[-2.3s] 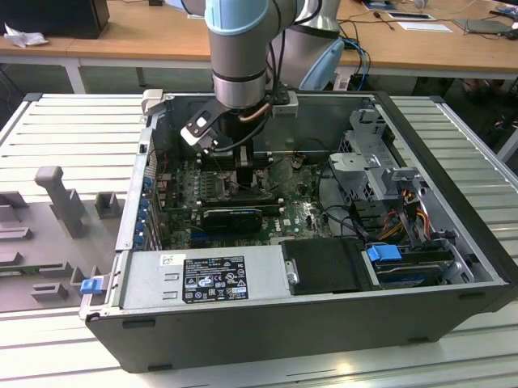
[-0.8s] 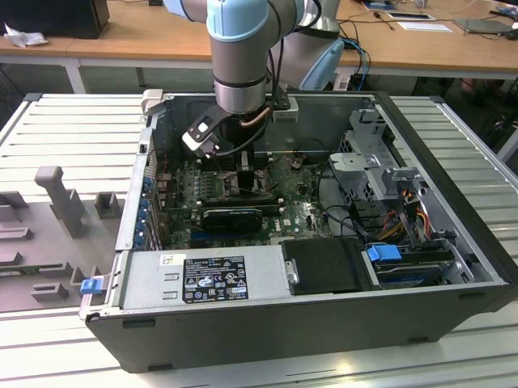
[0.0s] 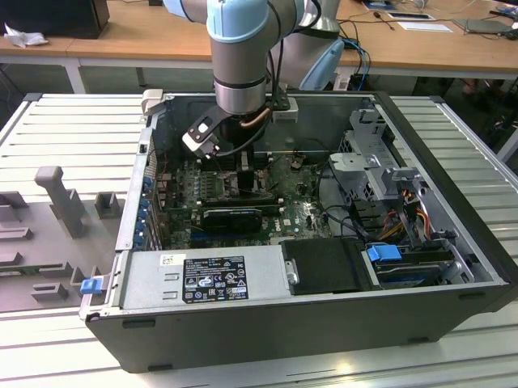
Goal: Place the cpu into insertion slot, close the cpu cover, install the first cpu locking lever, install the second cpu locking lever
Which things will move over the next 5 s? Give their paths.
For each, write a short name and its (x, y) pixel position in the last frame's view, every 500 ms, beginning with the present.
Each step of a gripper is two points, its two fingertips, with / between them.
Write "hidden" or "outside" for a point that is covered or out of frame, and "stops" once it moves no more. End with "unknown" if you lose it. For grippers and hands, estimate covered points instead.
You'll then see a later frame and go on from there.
gripper: (246, 196)/(244, 178) (245, 194)/(244, 176) (246, 193)/(244, 175) (246, 195)/(244, 176) (246, 196)/(245, 177) (246, 194)/(244, 175) (246, 193)/(244, 174) (246, 186)/(245, 174) (246, 181)/(245, 178) (246, 179)/(246, 178) (246, 177)/(246, 177)

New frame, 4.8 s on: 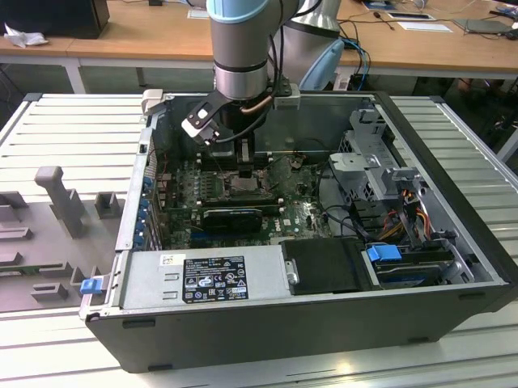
gripper: (246, 178)/(246, 178) (246, 176)/(246, 176) (247, 175)/(247, 175) (250, 175)/(250, 175) (253, 175)/(253, 175) (254, 170)/(254, 170) (256, 170)/(256, 170) (260, 170)/(260, 170) (261, 166)/(261, 166) (263, 163)/(263, 163) (265, 162)/(265, 161)

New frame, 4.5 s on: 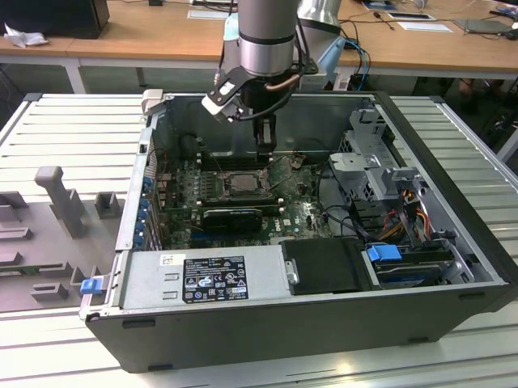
gripper: (263, 163)/(263, 163) (265, 162)/(265, 161) (266, 156)/(266, 156) (271, 155)/(271, 155) (271, 152)/(271, 152) (274, 152)/(273, 152) (277, 152)/(277, 152) (279, 152)/(279, 152) (280, 152)/(280, 152) stops

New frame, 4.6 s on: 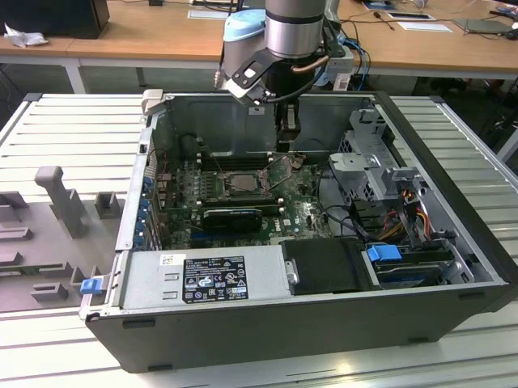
gripper: (282, 152)/(282, 152) (283, 152)/(283, 152) (285, 152)/(285, 152) (288, 153)/(288, 153) (290, 159)/(290, 159) (295, 162)/(294, 161) (298, 163)/(298, 162) (300, 167)/(300, 166) (297, 167)/(297, 167) (295, 167)/(295, 167) (293, 168)/(293, 167)

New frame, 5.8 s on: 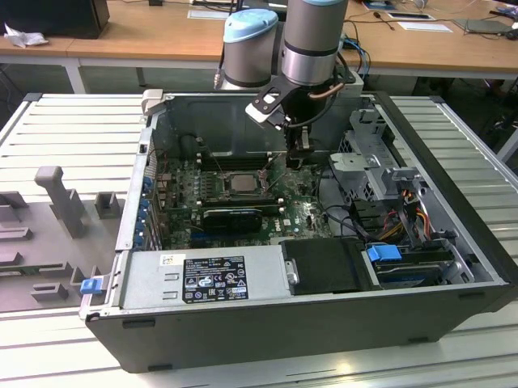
metal CPU socket cover: (274, 171) (274, 171) (273, 170) (272, 170) (272, 170) (271, 170) (267, 169) (262, 169) (257, 173) (251, 177) (246, 181)
gripper: (292, 168)/(292, 167) (291, 168)/(291, 167) (291, 168)/(291, 167) (290, 168)/(290, 167) (290, 168)/(289, 167) (288, 168)/(288, 167) (283, 168)/(283, 167) (273, 168)/(273, 168) (266, 170)/(266, 170) (259, 176)/(259, 175) (253, 177)/(253, 177)

